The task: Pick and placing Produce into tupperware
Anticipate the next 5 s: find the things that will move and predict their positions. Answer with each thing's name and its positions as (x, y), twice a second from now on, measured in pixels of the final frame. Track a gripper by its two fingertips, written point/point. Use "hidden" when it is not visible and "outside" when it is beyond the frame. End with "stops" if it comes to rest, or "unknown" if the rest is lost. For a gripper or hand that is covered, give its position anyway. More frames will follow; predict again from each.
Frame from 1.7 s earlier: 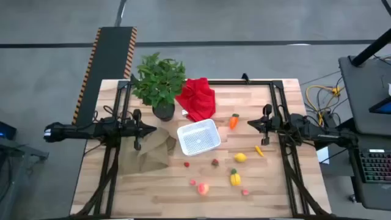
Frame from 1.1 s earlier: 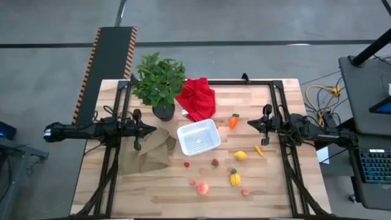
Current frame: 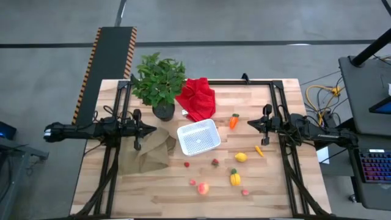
robot's left gripper: (156, 129)/(156, 129) (156, 129)/(156, 129) (156, 129)/(156, 129) (156, 129)/(156, 129) (155, 125)/(155, 125) (155, 116)/(155, 118) (150, 109)/(152, 113) (147, 107)/(149, 112) (146, 115)/(147, 120) stops
robot's right gripper: (247, 122)/(247, 122) (247, 122)/(247, 122) (247, 122)/(247, 122) (247, 122)/(247, 122) (248, 120)/(248, 120) (245, 112)/(245, 106) (230, 97)/(236, 93) (232, 103)/(242, 100) (230, 112)/(242, 111) (229, 118)/(239, 119) (231, 121)/(241, 122)

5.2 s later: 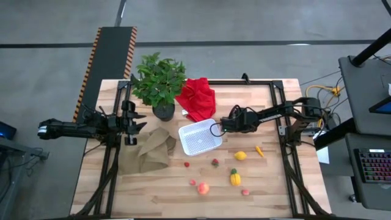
orange toy carrot: hidden hidden hidden hidden (221, 112) hidden hidden hidden hidden hidden (211, 136)
robot's right gripper: (231, 120)/(240, 121) (232, 120)/(239, 121) (231, 120)/(237, 121) (230, 118)/(236, 118) (216, 113)/(221, 113) (199, 120)/(204, 118) (203, 126)/(209, 124) (205, 132)/(211, 129) (205, 132)/(212, 129) (204, 127)/(213, 122) (231, 140)/(239, 135)

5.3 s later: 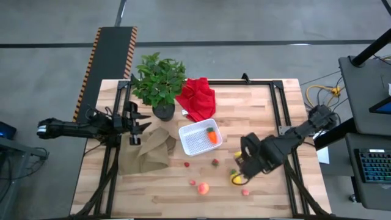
slender yellow toy corn: hidden hidden (259, 151) (259, 151) (258, 151) hidden hidden hidden (236, 141) (214, 133) hidden
robot's right gripper: (247, 153)/(255, 148) (255, 157)/(262, 152) (258, 154)/(265, 151) (258, 155)/(265, 151) (260, 156)/(265, 153) (262, 157)/(263, 156) (262, 156)/(262, 156) (259, 153)/(259, 153) (238, 145)/(238, 145) (216, 134)/(216, 134) (211, 130)/(211, 130)

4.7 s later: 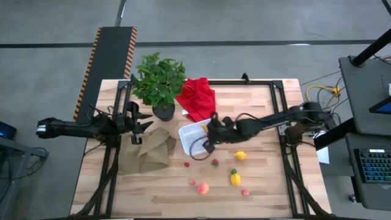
slender yellow toy corn: (205, 130) hidden hidden (185, 141) stops
robot's right gripper: (209, 134)/(209, 134) (210, 129)/(210, 129) (211, 129)/(212, 128) (210, 130)/(214, 125) (224, 151)/(229, 137) (237, 160)/(240, 146) (241, 163)/(243, 150) (238, 160)/(240, 148) (239, 161)/(241, 149) (238, 159)/(240, 152) (238, 158)/(239, 151)

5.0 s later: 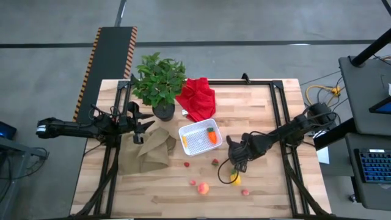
yellow toy lemon: hidden (225, 148) (210, 135) hidden hidden (202, 131) stops
robot's right gripper: (238, 158)/(239, 151) (220, 152)/(222, 145) (204, 138)/(208, 132) (198, 134)/(201, 128) (199, 135)/(204, 127) (198, 132)/(204, 122) (211, 158)/(216, 147) (212, 166)/(218, 157) (212, 167)/(218, 158) (212, 166)/(216, 159) (213, 164)/(216, 160)

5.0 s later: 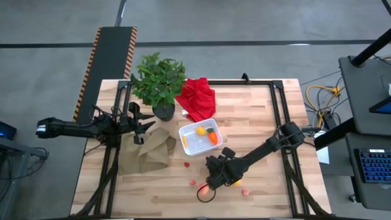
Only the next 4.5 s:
robot's right gripper: (213, 164)/(216, 160) (214, 159)/(214, 159) (212, 161)/(213, 158) (197, 172)/(201, 162) (190, 177)/(194, 167) (190, 174)/(194, 165) (190, 172)/(194, 164) (191, 170)/(193, 166) (190, 173)/(192, 169) (200, 140)/(202, 136)

